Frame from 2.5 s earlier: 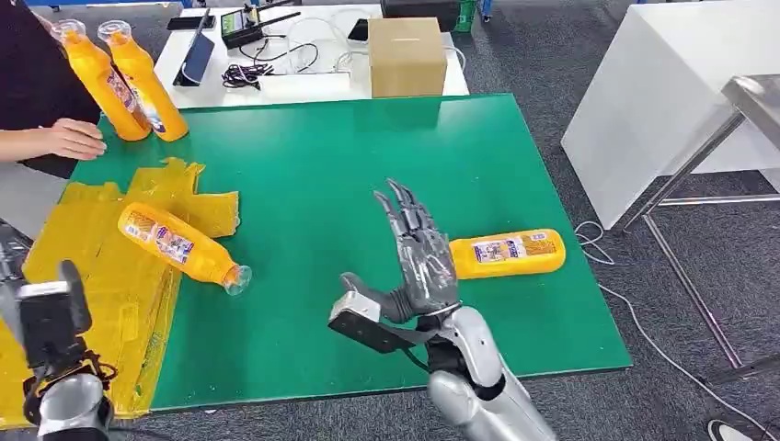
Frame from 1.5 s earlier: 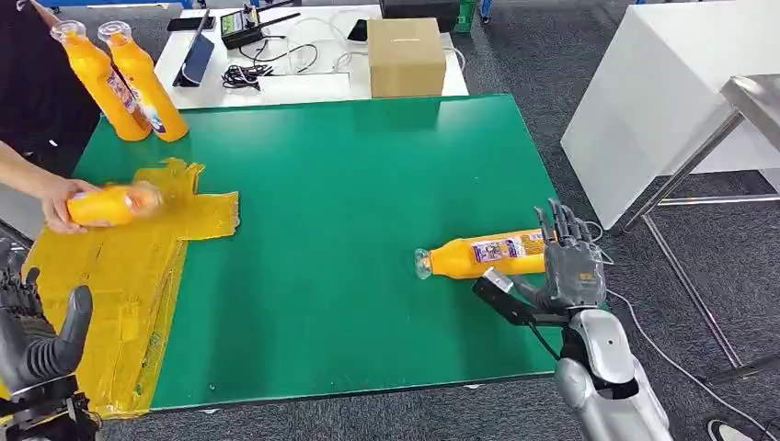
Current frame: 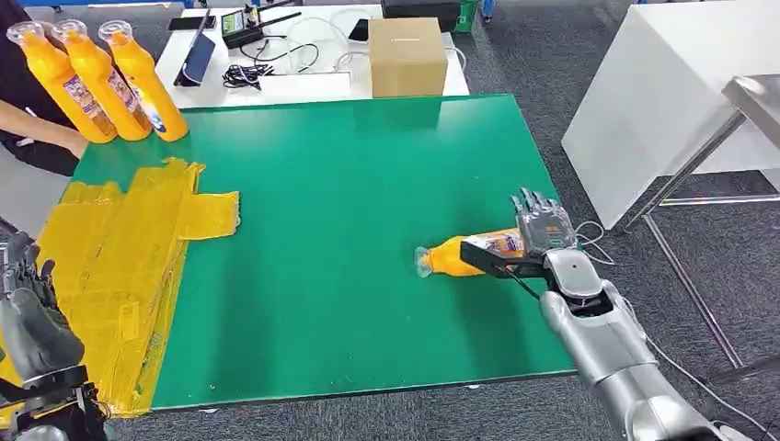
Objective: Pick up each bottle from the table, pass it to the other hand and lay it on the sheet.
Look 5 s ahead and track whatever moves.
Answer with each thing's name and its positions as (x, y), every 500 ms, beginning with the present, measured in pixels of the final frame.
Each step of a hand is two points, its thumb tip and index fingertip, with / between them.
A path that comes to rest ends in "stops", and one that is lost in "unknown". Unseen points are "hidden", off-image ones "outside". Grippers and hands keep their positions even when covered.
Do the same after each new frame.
orange juice bottle: (494, 251) (491, 246) (490, 244) (498, 249) (501, 250) (433, 201) (359, 168) (291, 154) (180, 203) (148, 237) (143, 251)
left robot hand: (22, 292)/(50, 262) (17, 294)/(50, 264) (10, 287)/(46, 262) (7, 275)/(48, 252) (9, 268)/(52, 245) (69, 290)/(97, 261) (124, 307)/(134, 266) (165, 316)/(157, 261) (153, 309)/(151, 248) (143, 301)/(134, 250) (137, 297)/(121, 238)
right robot hand: (502, 259)/(513, 197) (495, 257)/(502, 202) (496, 262)/(492, 220) (506, 259)/(502, 228) (509, 261)/(505, 230) (442, 231)/(447, 190) (377, 212)/(380, 159) (326, 203)/(317, 141) (239, 238)/(227, 182) (212, 266)/(197, 212) (207, 278)/(192, 221)

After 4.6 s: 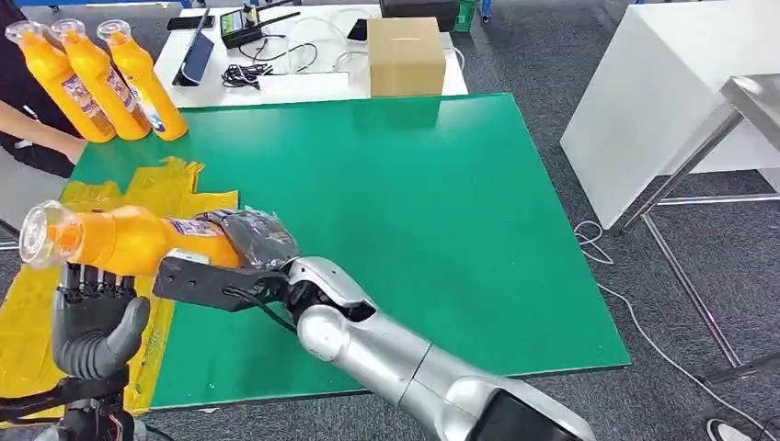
orange juice bottle: (146, 242) (142, 253) (138, 263) (129, 261) (119, 255) (120, 264) (125, 263) (127, 268) (135, 273) (126, 262) (68, 249)
left robot hand: (141, 300)/(130, 251) (136, 297)/(119, 235) (132, 294)/(107, 218) (123, 296)/(119, 219) (113, 291)/(129, 223) (116, 285)/(145, 235) (122, 280)/(138, 233) (132, 285)/(144, 235) (156, 288)/(159, 235) (148, 275)/(130, 223) (92, 269)/(56, 215)
right robot hand: (210, 270)/(195, 217) (206, 280)/(191, 222) (202, 290)/(186, 228) (195, 291)/(179, 229) (186, 289)/(172, 228) (187, 293)/(172, 233) (190, 292)/(176, 232) (186, 298)/(172, 235) (168, 316)/(154, 235) (161, 316)/(166, 240) (188, 325)/(197, 242)

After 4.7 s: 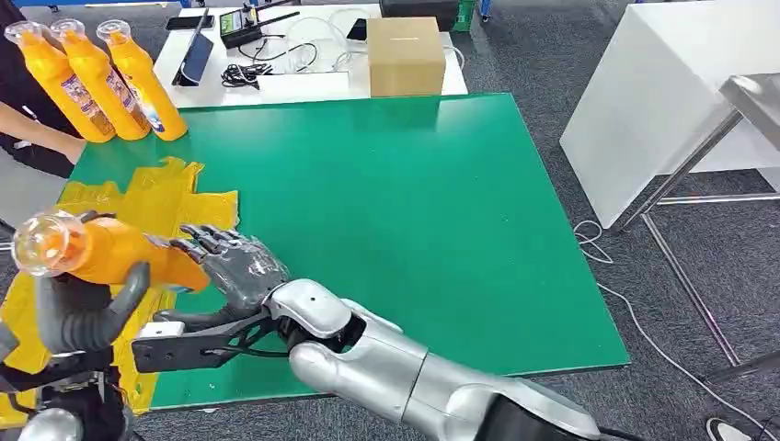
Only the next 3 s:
orange juice bottle: (118, 255) (34, 246) (55, 304) (77, 330) (111, 327) (144, 317) (166, 308)
left robot hand: (141, 264)/(108, 216) (58, 273)/(21, 214) (98, 319)/(80, 267) (132, 342)/(124, 292) (166, 344)/(162, 294) (194, 346)/(186, 290) (213, 350)/(197, 286)
right robot hand: (156, 317)/(172, 242) (210, 330)/(213, 242) (252, 308)/(259, 222) (271, 301)/(279, 217) (271, 306)/(280, 221) (270, 309)/(278, 225) (269, 311)/(277, 228)

